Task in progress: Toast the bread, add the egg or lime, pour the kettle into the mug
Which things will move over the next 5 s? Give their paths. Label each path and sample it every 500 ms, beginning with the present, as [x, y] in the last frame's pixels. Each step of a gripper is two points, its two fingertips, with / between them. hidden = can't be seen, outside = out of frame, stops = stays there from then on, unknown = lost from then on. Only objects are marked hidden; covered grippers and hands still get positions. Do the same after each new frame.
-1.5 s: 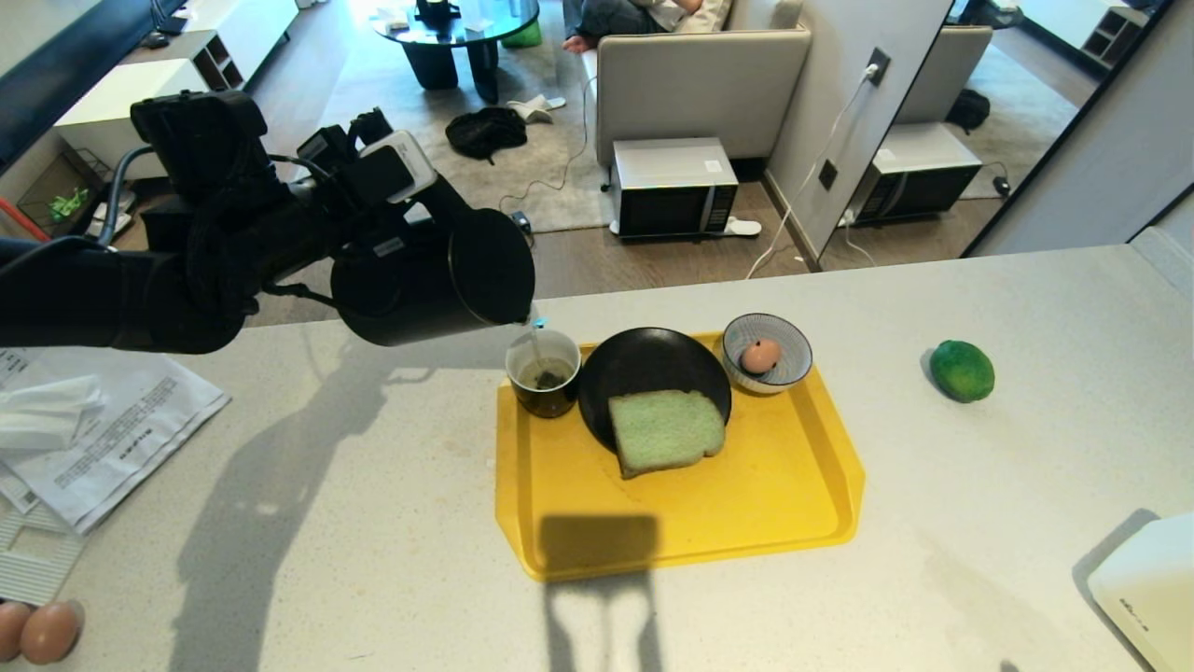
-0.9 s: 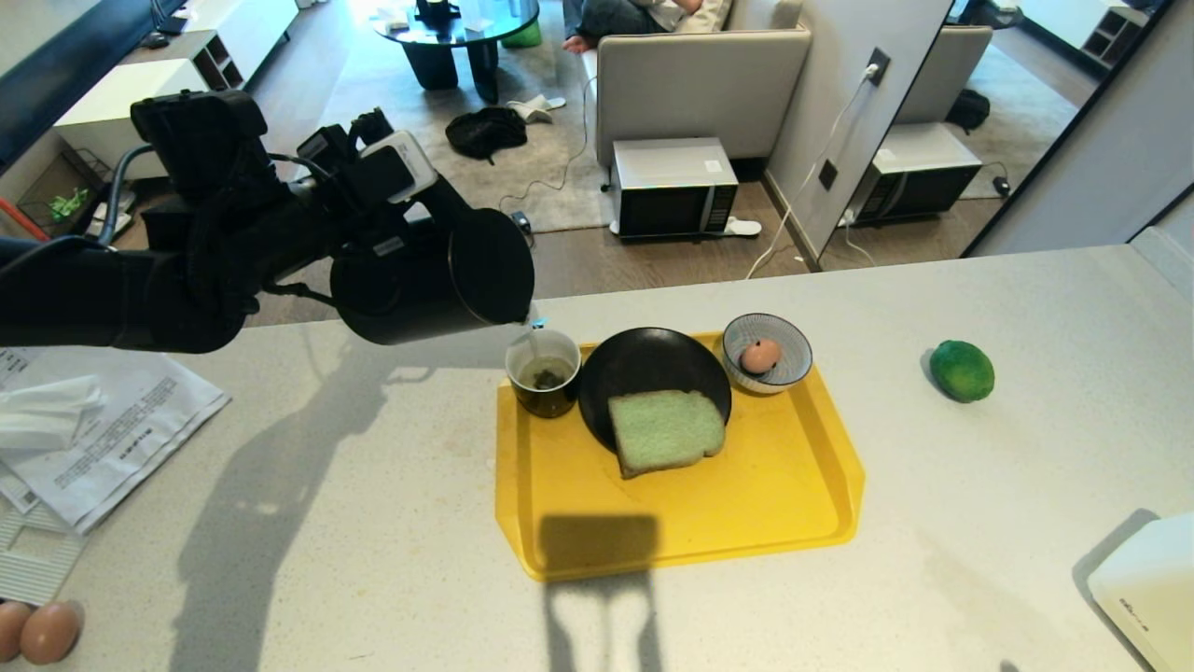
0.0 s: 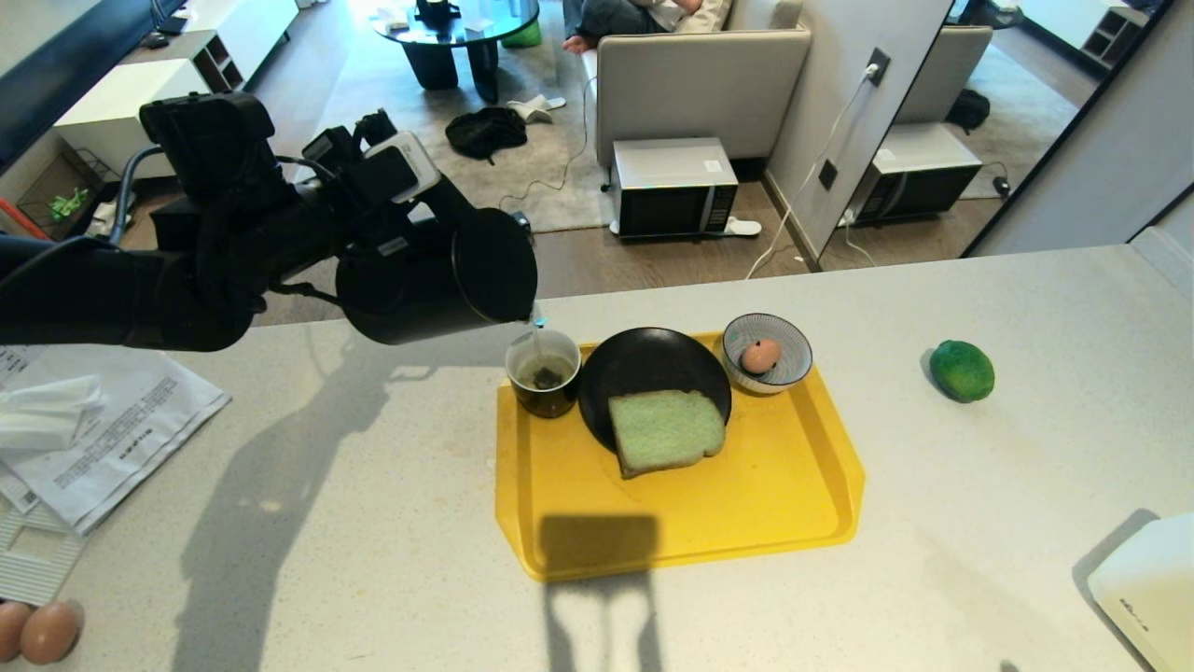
black electric kettle: [433, 269] [440, 265] [397, 255] [351, 245] [304, 251] [275, 259] [281, 257] [273, 264] [261, 268] [268, 300] [312, 346]
robot's left gripper: [418, 158]/[434, 183] [415, 152]/[433, 177] [392, 149]/[412, 174] [290, 135]/[318, 157] [205, 159]/[238, 174] [176, 167]/[210, 181] [175, 165]/[210, 179] [170, 198]/[205, 205] [162, 213]/[195, 214] [154, 252]/[186, 251] [223, 306]/[250, 305]

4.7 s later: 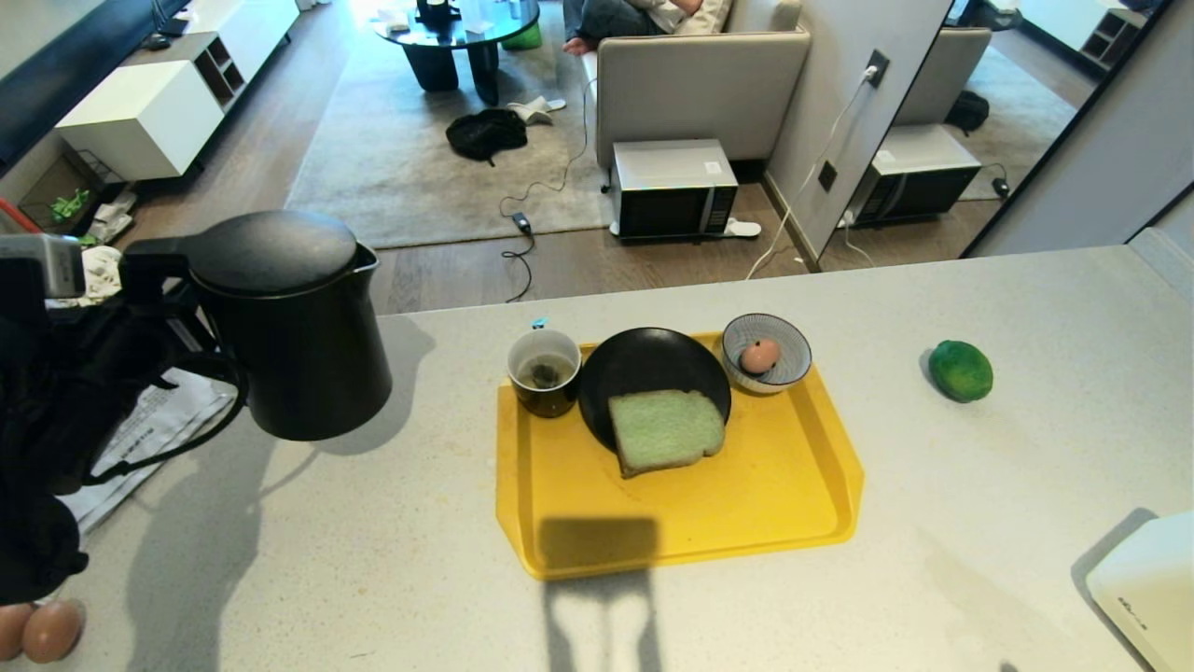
black electric kettle: [278, 321] [329, 358] [355, 351] [378, 351] [390, 361] [388, 374] [378, 385] [377, 386] [375, 388] stops
robot's left gripper: [174, 277]/[204, 276] [241, 315]/[268, 314] [274, 301]/[298, 301] [295, 300]/[319, 301] [318, 342]/[339, 343] [300, 379]/[321, 380] [298, 396]/[319, 398] [298, 398]/[319, 399] [288, 403]/[309, 404] [266, 405]/[319, 407] [244, 444]/[321, 446]

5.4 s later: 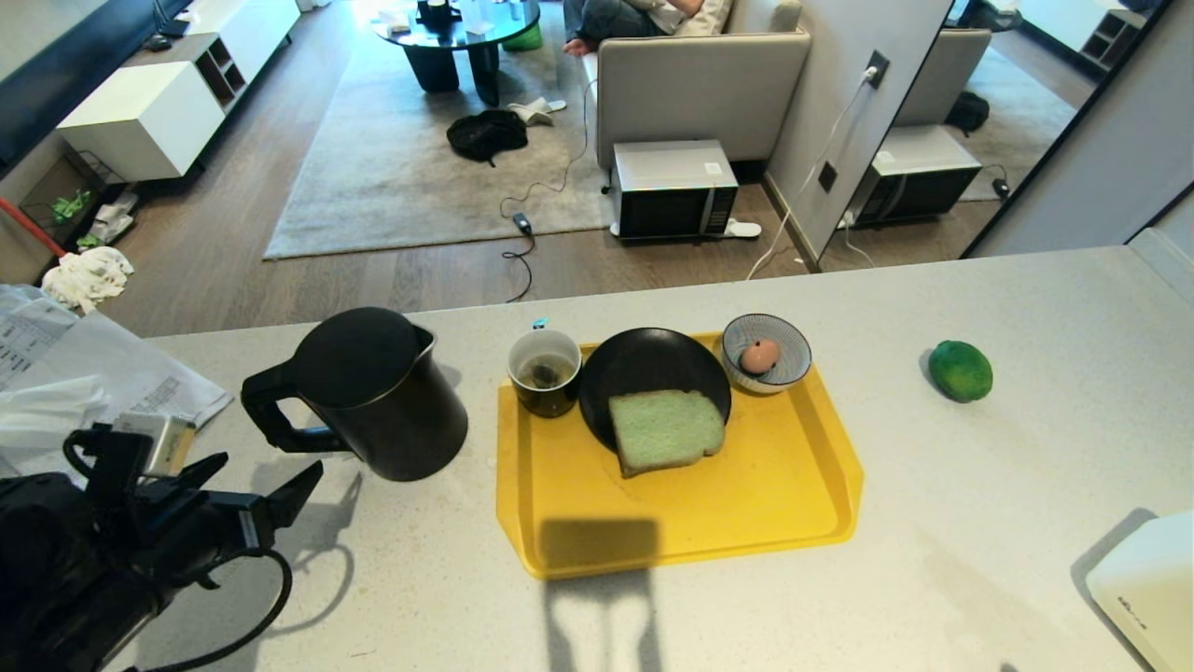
robot's left gripper: [226, 464]/[318, 471] [211, 421]/[259, 431] [96, 373]/[99, 374] [13, 498]/[17, 499] outside outside outside stops

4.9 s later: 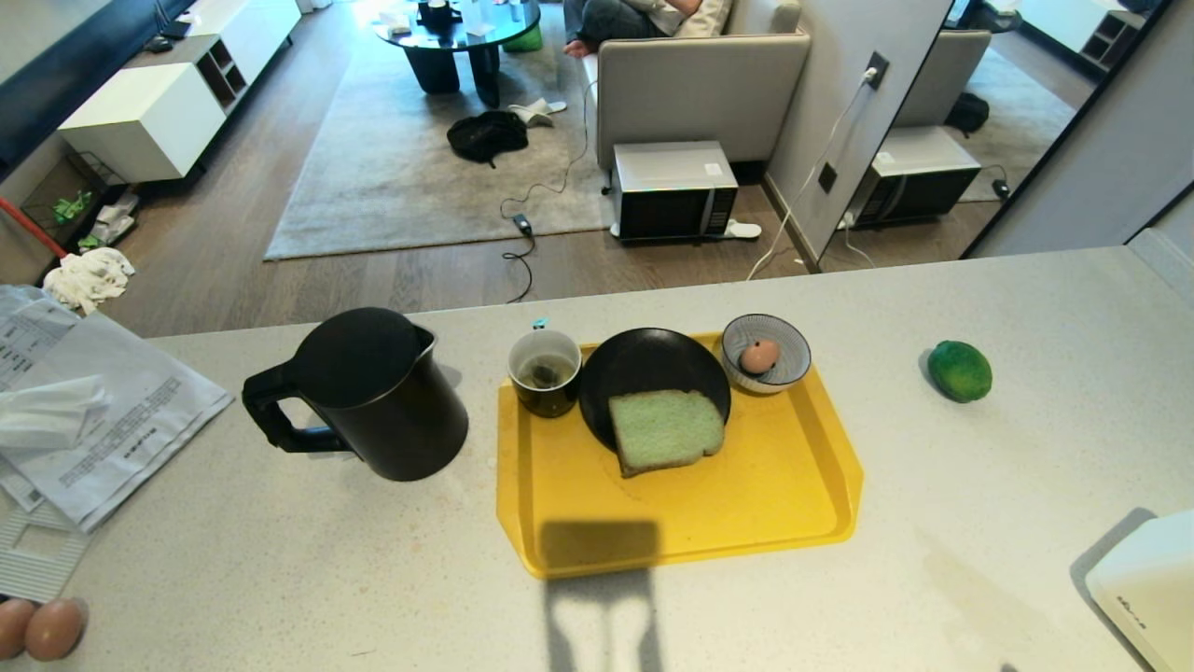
black electric kettle: [369, 394] [369, 394] [369, 394] [376, 399] [390, 409] [394, 413] [393, 412] [391, 410] [390, 407] stops

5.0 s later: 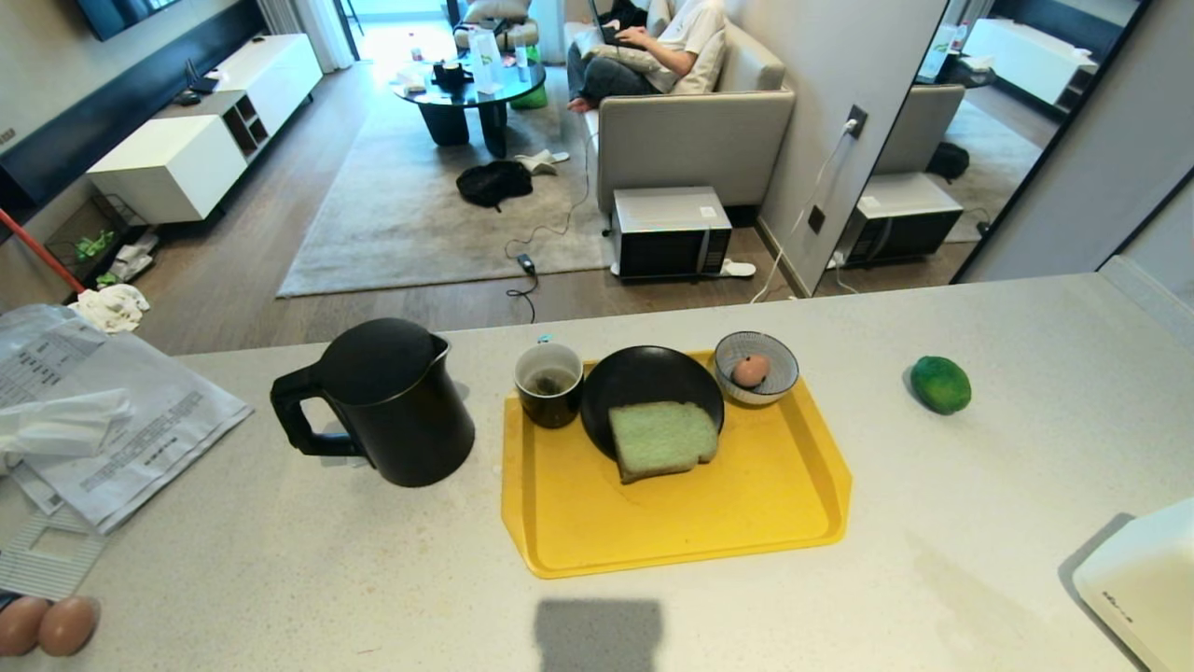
black electric kettle: [386, 401] [385, 399] [382, 395] [379, 390] [377, 386] [377, 385] [416, 374] [471, 360] [455, 363] [440, 365] [395, 377]

